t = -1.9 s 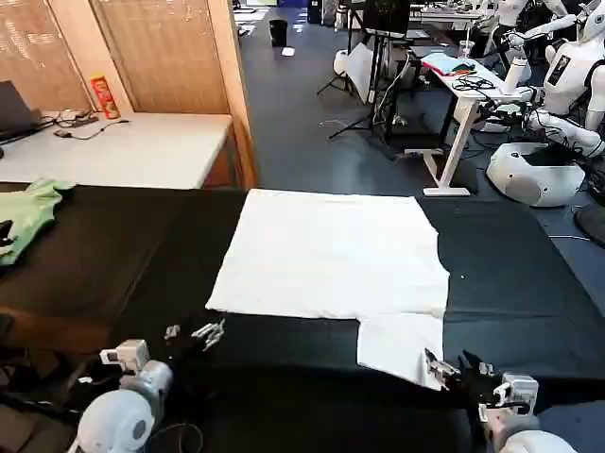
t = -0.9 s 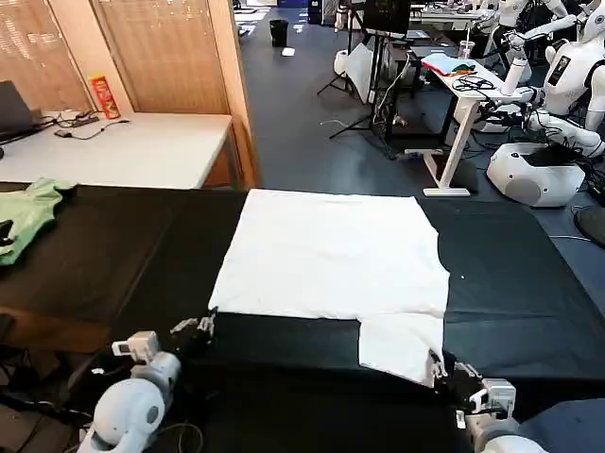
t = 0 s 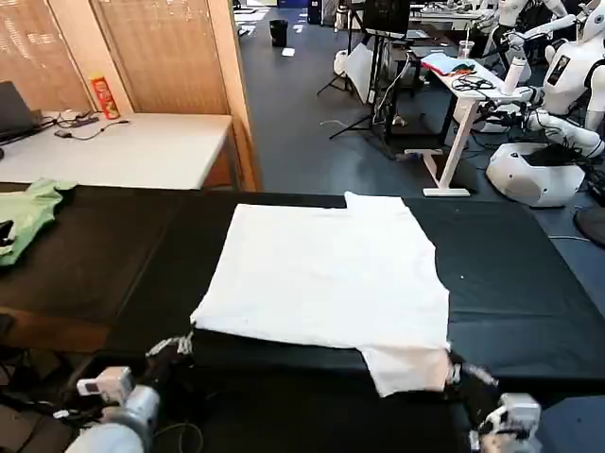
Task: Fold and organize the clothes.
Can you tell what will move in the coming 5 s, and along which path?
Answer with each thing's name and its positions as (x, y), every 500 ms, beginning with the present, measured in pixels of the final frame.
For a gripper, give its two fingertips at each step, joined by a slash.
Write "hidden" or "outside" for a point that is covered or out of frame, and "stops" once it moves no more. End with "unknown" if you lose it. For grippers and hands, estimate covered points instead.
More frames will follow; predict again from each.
white T-shirt: (332, 286) (332, 259) (329, 254) (329, 254) (329, 255) (329, 255) (326, 271) (321, 287) stops
robot's left gripper: (197, 317)/(197, 317) (203, 281)/(203, 281) (208, 266)/(208, 266) (197, 261)/(227, 260) (198, 281)/(228, 281) (211, 286)/(211, 286) (201, 308)/(201, 308) (171, 333)/(206, 337) (159, 323)/(195, 324) (197, 241)/(226, 241) (210, 228)/(235, 226)
robot's right gripper: (448, 322)/(450, 322) (437, 276)/(438, 276) (425, 262)/(426, 262) (409, 273)/(438, 267) (416, 297)/(444, 293) (429, 305)/(432, 304) (443, 326)/(445, 326) (428, 355)/(462, 350) (431, 289)/(467, 284) (418, 227)/(448, 223) (393, 217)/(419, 214)

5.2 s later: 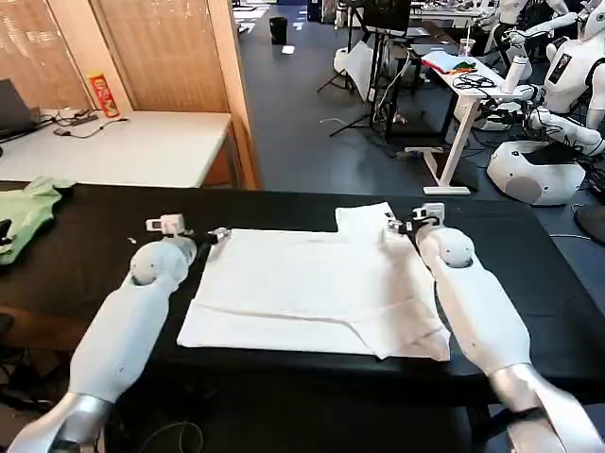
white T-shirt: (320, 291) (320, 291) (321, 290) (320, 289) (318, 294) (316, 307) (316, 311) (316, 312) (316, 312) (316, 312) (311, 307)
robot's left gripper: (209, 229)/(234, 227) (217, 226)/(236, 225) (225, 229)/(229, 229) (223, 224)/(225, 223) (210, 233)/(212, 233) (197, 268)/(199, 268) (195, 300)/(201, 301) (176, 294)/(207, 301) (187, 271)/(216, 270) (207, 276)/(210, 276) (196, 264)/(220, 265)
robot's right gripper: (391, 217)/(416, 215) (388, 223)/(413, 221) (394, 226)/(396, 225) (399, 215)/(400, 215) (421, 228)/(421, 228) (422, 272)/(422, 272) (417, 298)/(421, 297) (415, 289)/(446, 282) (412, 262)/(442, 259) (416, 266)/(424, 265) (408, 264)/(437, 263)

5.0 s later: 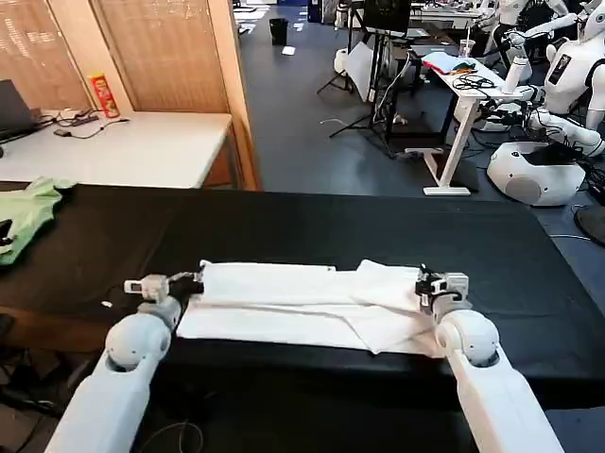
white T-shirt: (311, 307) (310, 305) (310, 305) (310, 305) (288, 303) (260, 302) (233, 300) (259, 303) (272, 303) (277, 302) (279, 304)
robot's left gripper: (196, 264)/(220, 265) (180, 253)/(209, 253) (181, 283)/(210, 280) (186, 296)/(213, 295) (195, 299)/(212, 299) (186, 291)/(186, 291) (133, 275)/(133, 275) (245, 285)/(245, 285) (304, 284)/(304, 284) (306, 283)/(337, 287) (298, 263)/(330, 268)
robot's right gripper: (408, 264)/(437, 263) (411, 262)/(441, 260) (410, 262)/(442, 260) (409, 262)/(442, 260) (410, 262)/(443, 260) (411, 259)/(445, 257) (408, 266)/(442, 263) (416, 277)/(449, 275) (413, 284)/(446, 282) (403, 286)/(435, 283) (366, 281)/(396, 274)

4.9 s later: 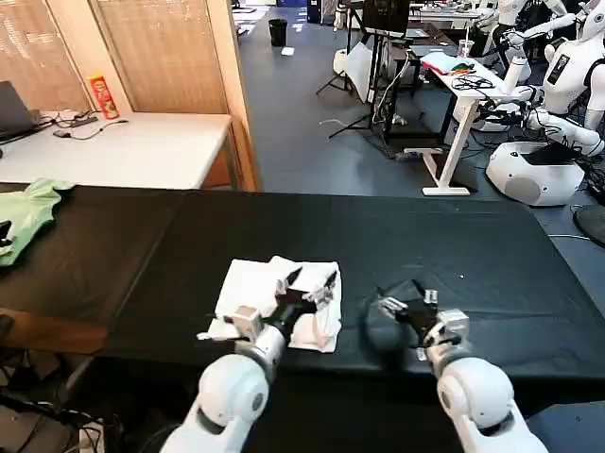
white T-shirt: (279, 304) (280, 304) (281, 304) (281, 304) (277, 303) (238, 296) (173, 271) (209, 281) (254, 298) (254, 298) (279, 295)
robot's left gripper: (311, 272)/(342, 275) (225, 273)/(257, 276) (217, 279)/(247, 278) (220, 285)/(243, 277) (231, 289)/(231, 289) (202, 277)/(202, 277) (135, 236)/(135, 236) (237, 260)/(237, 260) (288, 258)/(321, 267) (254, 260)/(287, 267) (232, 268)/(266, 273)
robot's right gripper: (381, 281)/(412, 275) (310, 278)/(338, 266) (364, 281)/(394, 270) (368, 280)/(402, 272) (368, 281)/(402, 273) (380, 284)/(414, 277) (378, 284)/(411, 277) (376, 294)/(409, 288) (349, 304)/(380, 298) (310, 302)/(339, 296) (318, 295)/(319, 295)

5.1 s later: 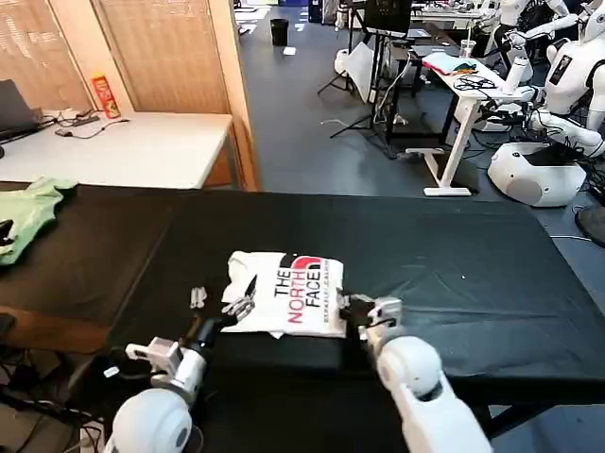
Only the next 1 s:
robot's left gripper: (228, 269)/(262, 274) (213, 281)/(247, 285) (197, 306)/(233, 310)
robot's right gripper: (328, 290)/(328, 290) (346, 284)/(376, 276) (384, 318)/(421, 312)

